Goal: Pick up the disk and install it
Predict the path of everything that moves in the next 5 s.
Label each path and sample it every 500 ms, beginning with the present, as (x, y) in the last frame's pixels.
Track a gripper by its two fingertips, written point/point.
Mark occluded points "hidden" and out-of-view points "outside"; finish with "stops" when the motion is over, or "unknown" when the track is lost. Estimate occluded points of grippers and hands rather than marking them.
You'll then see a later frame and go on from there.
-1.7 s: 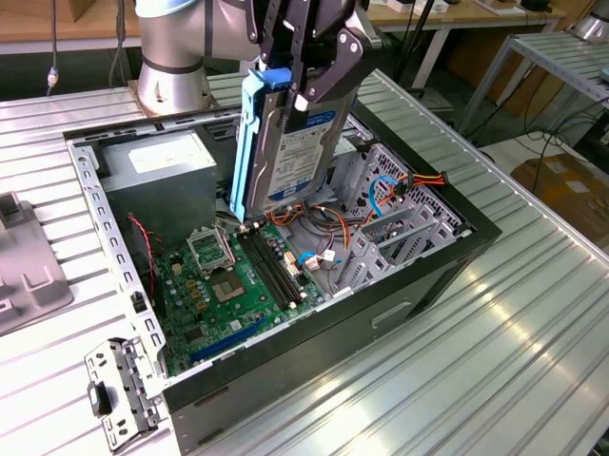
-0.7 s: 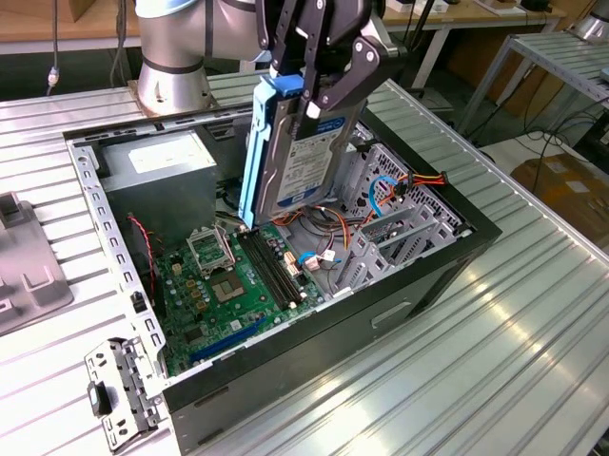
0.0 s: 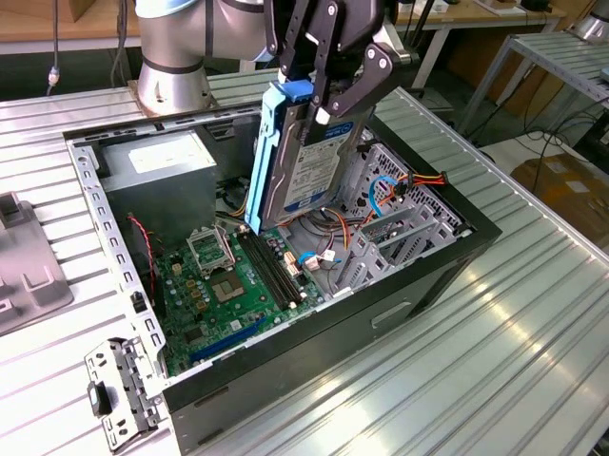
hard disk in blue caddy: (310, 153) (316, 157) (321, 161) (327, 165) (330, 167) (330, 168) (337, 171) (345, 174) (355, 178) (368, 180) (382, 180)
gripper: (299, 124)/(318, 143) (304, 127)/(324, 146) (310, 131)/(330, 151) (315, 135)/(335, 155) (318, 136)/(338, 157) (319, 136)/(338, 157) (323, 138)/(341, 159) (333, 142)/(352, 163) (343, 146)/(362, 168) (355, 148)/(374, 170) (366, 148)/(385, 170)

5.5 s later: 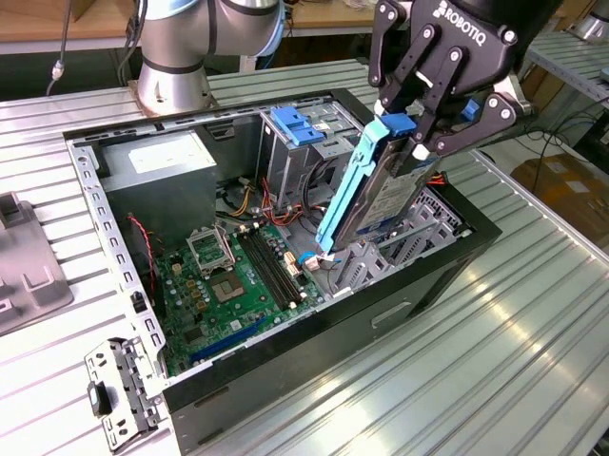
hard disk in blue caddy: (398, 180) (407, 179) (416, 178) (425, 178) (432, 178) (439, 177) (446, 177) (453, 177) (460, 177) (466, 177) (471, 177)
gripper: (381, 148)/(401, 169) (393, 147)/(413, 168) (403, 146)/(422, 167) (411, 145)/(431, 166) (419, 145)/(439, 165) (430, 143)/(450, 164) (436, 143)/(456, 163) (443, 143)/(463, 163) (448, 142)/(468, 162) (453, 141)/(474, 161) (459, 141)/(479, 161)

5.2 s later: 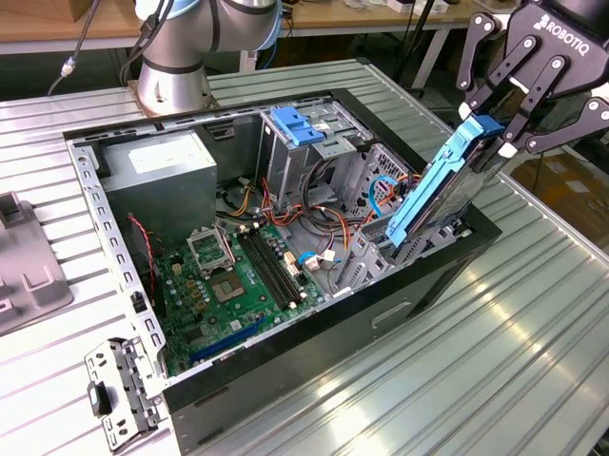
hard disk in blue caddy: (474, 177) (481, 175) (488, 174) (495, 173) (494, 169) (491, 165) (493, 164) (494, 163) (493, 164) (491, 165) (487, 166)
gripper: (461, 141)/(482, 161) (470, 143)/(490, 162) (477, 141)/(498, 160) (484, 138)/(505, 157) (485, 134)/(505, 153) (482, 130)/(502, 149) (484, 128)/(504, 146) (484, 128)/(504, 146) (484, 128)/(504, 146) (482, 129)/(502, 147) (479, 130)/(499, 149)

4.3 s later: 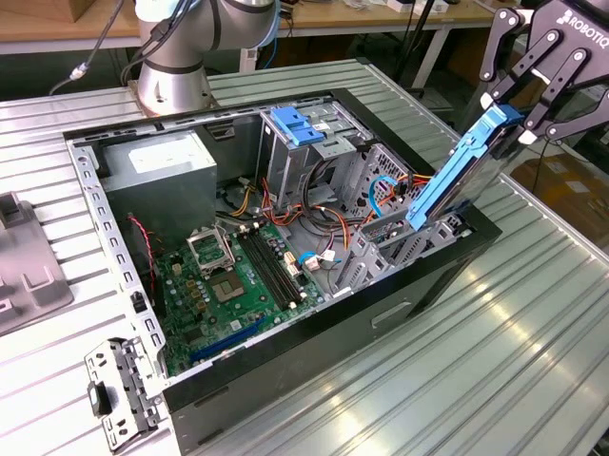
hard disk in blue caddy: (492, 164) (488, 166) (482, 167) (473, 168) (463, 170) (453, 173) (446, 175) (442, 177) (438, 180) (436, 184) (434, 187)
gripper: (483, 128)/(503, 147) (480, 130)/(500, 148) (476, 132)/(496, 150) (469, 135)/(488, 153) (457, 136)/(476, 155) (447, 140)/(465, 158) (439, 142)/(457, 160) (434, 144)/(452, 161) (432, 148)/(449, 165) (430, 151)/(448, 168) (428, 155)/(445, 172)

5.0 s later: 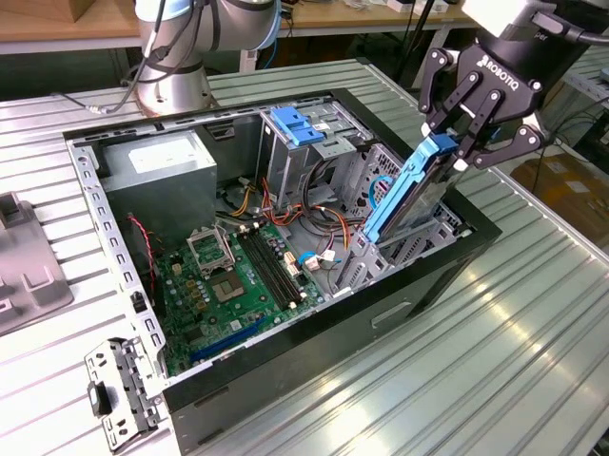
hard disk in blue caddy: (434, 187) (431, 192) (429, 197) (426, 200) (416, 213) (391, 242) (386, 248) stops
gripper: (428, 155)/(445, 172) (425, 159)/(442, 176) (422, 165)/(439, 182) (420, 168)/(437, 186) (420, 169)/(436, 187) (418, 167)/(439, 189) (419, 169)/(437, 188) (426, 177)/(429, 180) (427, 178)/(428, 179) (429, 177)/(429, 178) (436, 175)/(437, 175)

